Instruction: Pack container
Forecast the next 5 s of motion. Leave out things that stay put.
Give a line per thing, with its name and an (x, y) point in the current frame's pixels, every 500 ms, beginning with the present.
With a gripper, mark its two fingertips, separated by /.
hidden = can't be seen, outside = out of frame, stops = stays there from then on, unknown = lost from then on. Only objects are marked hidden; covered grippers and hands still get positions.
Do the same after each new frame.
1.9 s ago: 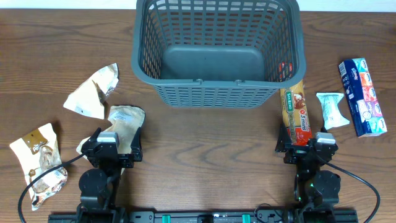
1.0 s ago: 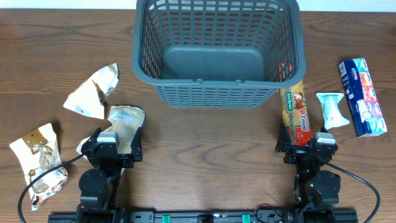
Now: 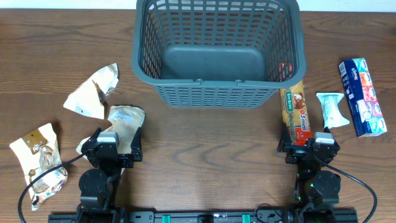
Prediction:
robot's left gripper: (102, 129)/(135, 130) (98, 137)/(131, 135) (90, 144)/(124, 137) (85, 140)/(120, 130) (77, 136)/(113, 125) (72, 137)/(108, 124) stops
robot's right gripper: (288, 125)/(322, 128) (283, 130)/(316, 131) (303, 163)/(343, 164) (301, 156)/(342, 156) (308, 123)/(349, 124) (310, 103)/(346, 104) (296, 101)/(326, 100) (288, 104)/(315, 104) (285, 105)/(312, 105) (285, 109)/(311, 110) (299, 106)/(300, 106)

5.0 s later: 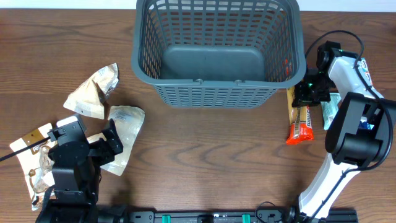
red and yellow spaghetti packet: (299, 101) (311, 76) (351, 43) (286, 45) (222, 47) (225, 74) (221, 79) stops
robot's right gripper: (299, 106)/(300, 106) (310, 85)/(311, 86) (357, 37)/(359, 37) (269, 23)/(270, 22) (230, 57)/(230, 56) (229, 83)/(233, 63) (232, 41)/(247, 16) (360, 50)/outside (340, 96)/(377, 101) (328, 123)/(367, 126) (321, 109)/(351, 104)

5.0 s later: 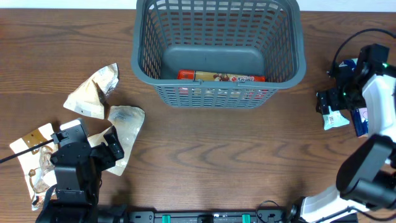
small teal packet: (332, 110) (332, 110) (330, 111) (329, 101) (324, 58) (250, 33) (219, 58) (212, 58) stops
robot's right gripper: (321, 109)/(351, 104) (317, 109)/(344, 104) (314, 112)/(332, 109) (321, 109)/(322, 109) (345, 24)/(345, 23) (252, 41)/(253, 40) (225, 73)/(228, 60) (237, 60)/(246, 37) (391, 46)/outside (393, 67)/outside (361, 76)/(392, 80)

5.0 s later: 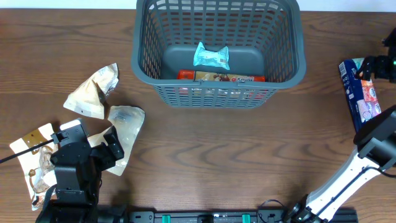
blue tissue multipack: (363, 97) (363, 97) (360, 97) (359, 96) (358, 96) (356, 97) (347, 77) (333, 28) (269, 23) (219, 51) (219, 66)
robot's right gripper: (361, 76)/(392, 80) (345, 89)/(371, 91) (344, 90)/(369, 91) (348, 84)/(375, 82) (357, 84)/(385, 82) (341, 101)/(362, 100) (339, 95)/(344, 95) (337, 6)/(344, 3) (241, 23)/(244, 15) (217, 68)/(217, 58) (218, 59)/(223, 26)

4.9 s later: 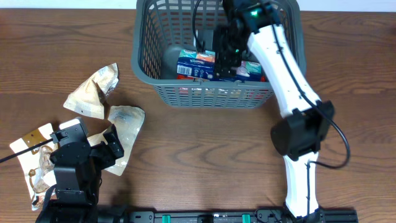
flat beige pouch: (115, 139) (115, 139) (115, 139) (115, 139) (115, 139) (115, 139) (116, 139) (119, 141) (113, 122) (115, 65) (187, 33)
robot's left gripper: (73, 142)/(109, 129) (73, 142)/(109, 130) (70, 127)/(109, 119) (82, 121)/(118, 121) (83, 113)/(117, 114) (92, 123)/(124, 124) (101, 129)/(130, 130) (116, 132)/(121, 132) (107, 115)/(109, 115) (94, 54)/(97, 54) (196, 5)/(198, 7)
robot's right gripper: (216, 72)/(219, 43) outside (341, 40)/(378, 47) (308, 90)/(336, 99) stops

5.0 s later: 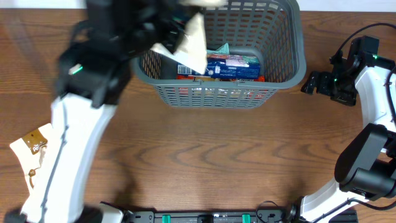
flat beige pouch: (187, 33) (205, 48) (201, 65) (201, 61) stops
crumpled beige pouch: hidden (92, 93) (92, 93) hidden (92, 93) (92, 93) (93, 93) (100, 92) (106, 91) (108, 57) (110, 28)
robot's left gripper: (196, 5)/(198, 7) (211, 45)/(212, 46) (199, 61)/(206, 75) (172, 5)/(194, 43) (37, 27)/(83, 43) (57, 65)/(88, 72) (80, 84)/(106, 89) (90, 88)/(97, 90) (102, 95)/(103, 95) (82, 65)/(83, 65) (130, 13)/(131, 14)

